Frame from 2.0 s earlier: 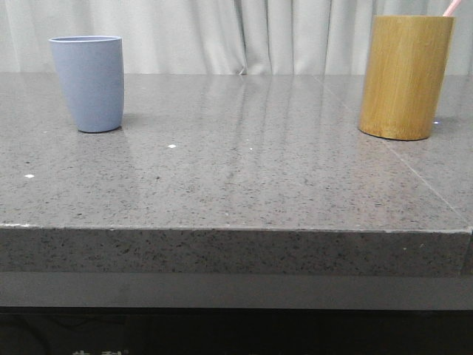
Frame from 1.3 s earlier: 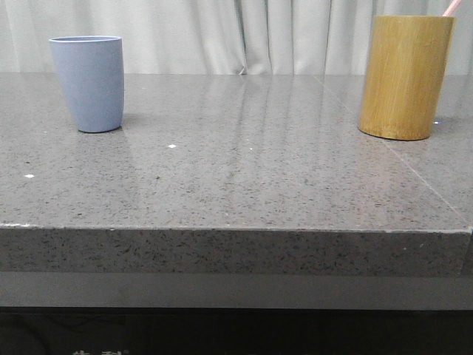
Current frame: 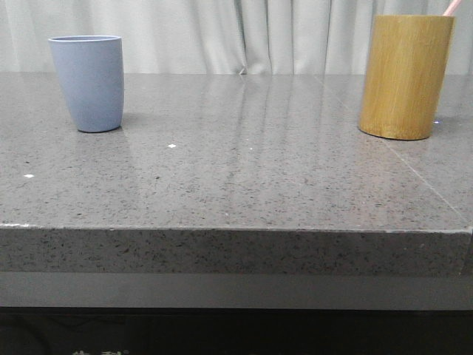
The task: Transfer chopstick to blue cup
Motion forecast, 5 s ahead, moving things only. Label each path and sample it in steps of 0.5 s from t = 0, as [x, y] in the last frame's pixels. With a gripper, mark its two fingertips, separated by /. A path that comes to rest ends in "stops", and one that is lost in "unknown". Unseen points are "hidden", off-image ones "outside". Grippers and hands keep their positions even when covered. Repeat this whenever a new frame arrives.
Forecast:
blue cup: [90, 84] [90, 84] [90, 84] [90, 82] [90, 81] [90, 79] [172, 40] [241, 67] [253, 80] [253, 85] [253, 86]
left gripper: outside outside outside outside outside [54, 52]/[74, 49] outside [220, 48]/[239, 44] [214, 42]/[240, 41] [207, 33]/[242, 37] outside

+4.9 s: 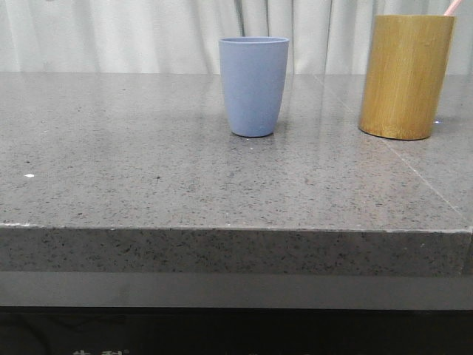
pink chopstick: [432, 38] [432, 38] [432, 38] [431, 37] [430, 26] [428, 16] hidden [256, 1] [258, 20] [272, 35] [274, 38]

